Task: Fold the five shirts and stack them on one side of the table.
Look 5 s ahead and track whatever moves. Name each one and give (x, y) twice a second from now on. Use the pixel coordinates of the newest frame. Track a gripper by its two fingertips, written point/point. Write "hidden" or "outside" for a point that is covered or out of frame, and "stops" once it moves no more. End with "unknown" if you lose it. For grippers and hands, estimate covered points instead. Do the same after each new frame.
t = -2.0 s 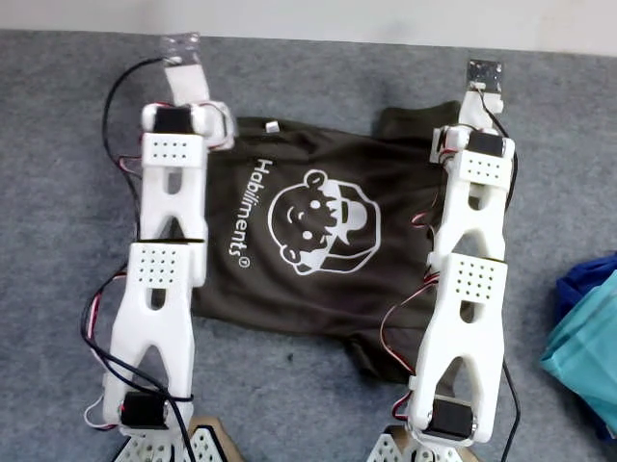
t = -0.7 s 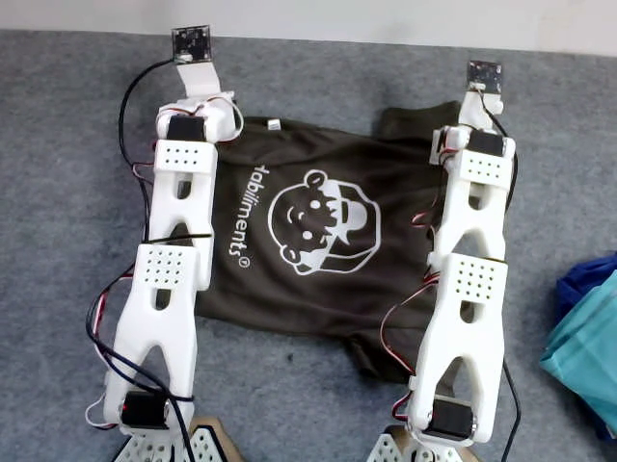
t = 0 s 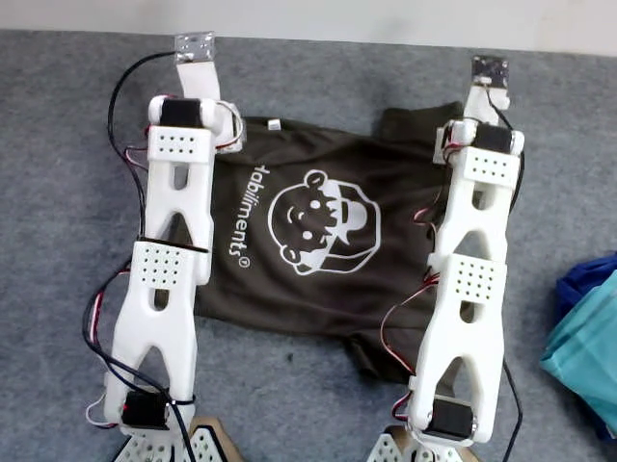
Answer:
left gripper: (218, 134)/(238, 131) (223, 129)/(242, 126) (220, 112)/(235, 110) (219, 113)/(233, 112) (220, 115)/(233, 114) (217, 120)/(236, 118) (219, 125)/(248, 119) (224, 128)/(256, 119) (223, 121)/(248, 115) (222, 114)/(241, 112) (216, 117)/(239, 115)
right gripper: (463, 145)/(447, 143) (458, 151)/(443, 149) (456, 147)/(442, 146) (451, 137)/(438, 135) (464, 138)/(451, 136) (464, 142)/(450, 140) (462, 151)/(447, 149) (457, 153)/(441, 151) (459, 151)/(443, 149) (462, 149)/(445, 147) (469, 152)/(451, 150)

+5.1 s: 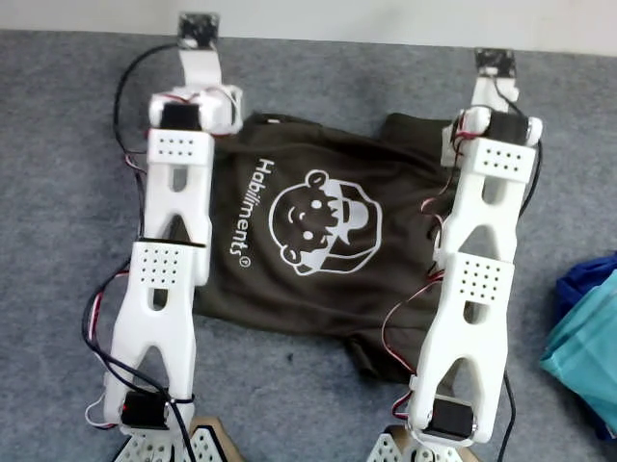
left gripper: (215, 117)/(239, 115) (208, 147)/(228, 146) (200, 177)/(216, 176) (195, 230)/(212, 229) (190, 289)/(210, 288) (191, 301)/(210, 301) (193, 301)/(211, 303) (195, 301)/(212, 304) (196, 301)/(211, 304) (196, 301)/(205, 303) (195, 300)/(202, 301)
right gripper: (470, 153)/(452, 150) (477, 178)/(459, 174) (484, 203)/(466, 198) (467, 254)/(448, 251) (444, 313)/(422, 311) (443, 329)/(421, 329) (448, 335)/(425, 335) (453, 341)/(429, 341) (449, 345)/(429, 344) (446, 346)/(436, 345) (453, 346)/(446, 344)

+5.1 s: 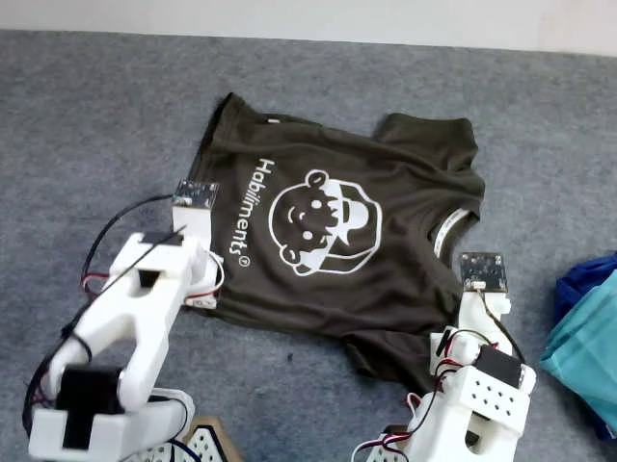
dark olive printed T-shirt: (335, 229) (341, 221) (344, 196) (345, 179) (345, 173) stops
left gripper: (195, 300)/(202, 301) (188, 245)/(195, 246) (195, 195)/(201, 195) (215, 151)/(221, 151) (227, 128)/(241, 127) (232, 117)/(261, 115) (232, 109)/(273, 106) (230, 136)/(270, 135) (226, 181)/(267, 186) (218, 189)/(257, 193) (210, 187)/(246, 188)
right gripper: (455, 346)/(447, 344) (463, 304)/(455, 303) (472, 238)/(464, 236) (483, 182)/(475, 180) (486, 154)/(475, 152) (484, 145)/(466, 143) (489, 143)/(466, 141) (501, 163)/(477, 158) (497, 196)/(474, 190) (484, 215)/(461, 210) (470, 229)/(446, 225)

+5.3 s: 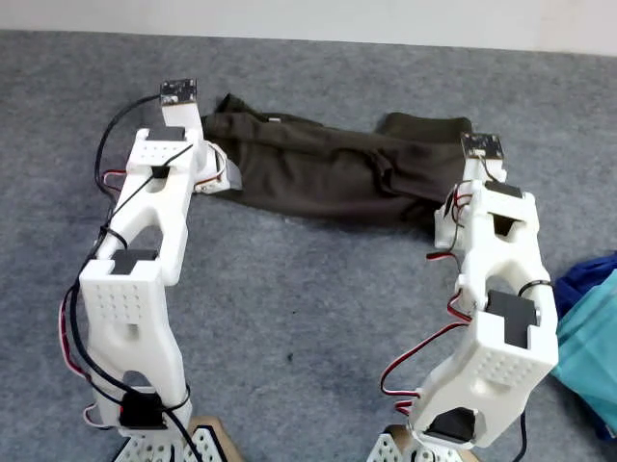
dark olive printed T-shirt: (343, 170) (344, 171) (345, 171) (345, 171) (344, 171) (344, 171) (343, 174) (341, 189) (338, 220) (334, 251) (330, 273)
left gripper: (204, 186)/(239, 185) (204, 185)/(225, 184) (201, 183)/(211, 183) (197, 182)/(204, 182) (197, 181)/(203, 181) (197, 181)/(203, 181) (199, 191)/(206, 191) (201, 220)/(207, 220) (189, 249)/(196, 250) (174, 274)/(181, 276) (171, 294)/(179, 295)
right gripper: (461, 238)/(438, 234) (469, 236)/(453, 233) (478, 235)/(465, 232) (477, 224)/(461, 221) (468, 210)/(449, 207) (468, 215)/(456, 212) (470, 223)/(461, 220) (468, 249)/(461, 246) (472, 283)/(464, 281) (484, 308)/(476, 306) (479, 333)/(469, 331)

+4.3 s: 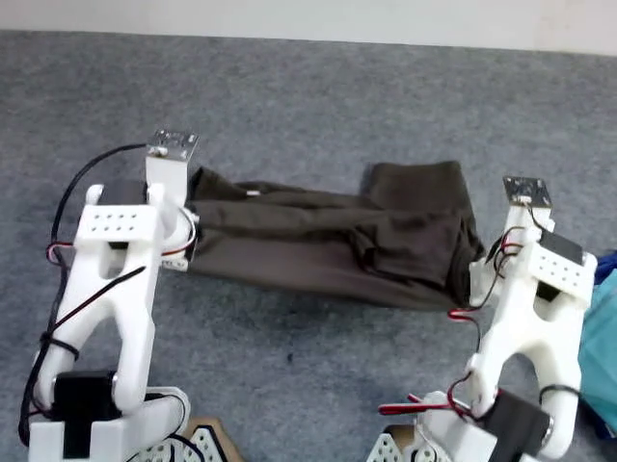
dark olive printed T-shirt: (335, 241) (331, 267) (329, 274) stops
left gripper: (176, 263)/(183, 264) (172, 292)/(178, 293) (174, 284)/(185, 283) (178, 267)/(194, 262) (182, 253)/(203, 245) (183, 251)/(209, 242) (185, 250)/(215, 238) (186, 248)/(220, 236) stops
right gripper: (484, 294)/(476, 291) (485, 330)/(475, 328) (463, 319)/(449, 318) (436, 295)/(415, 296) (411, 277)/(387, 279) (399, 280)/(377, 283) (387, 283)/(367, 287) (381, 276)/(365, 281) (394, 240)/(381, 244) (402, 214)/(387, 218) (410, 205)/(390, 209)

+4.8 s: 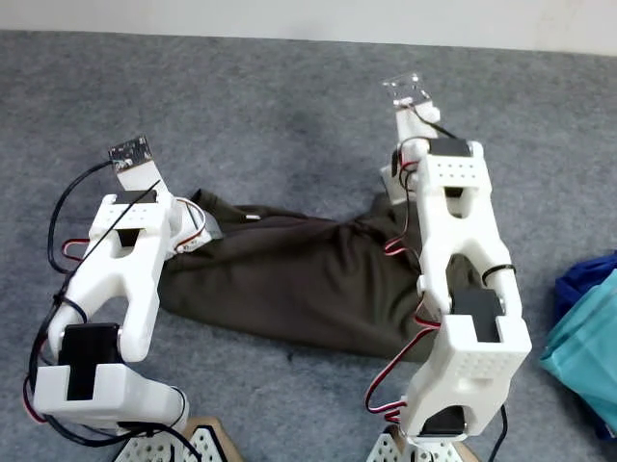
left gripper: (186, 248)/(220, 236) (186, 248)/(220, 236) (186, 248)/(220, 236) (186, 248)/(221, 236) (186, 245)/(222, 233) (187, 238)/(222, 226) (188, 231)/(223, 218) (182, 259)/(217, 249) (183, 277)/(209, 272) (188, 257)/(202, 256) (192, 227)/(200, 226)
right gripper: (413, 190)/(394, 193) (405, 227)/(383, 232) (398, 257)/(376, 263) (404, 258)/(388, 261) (419, 244)/(405, 245) (419, 255)/(399, 257) (418, 267)/(393, 269) (406, 300)/(382, 304) stops

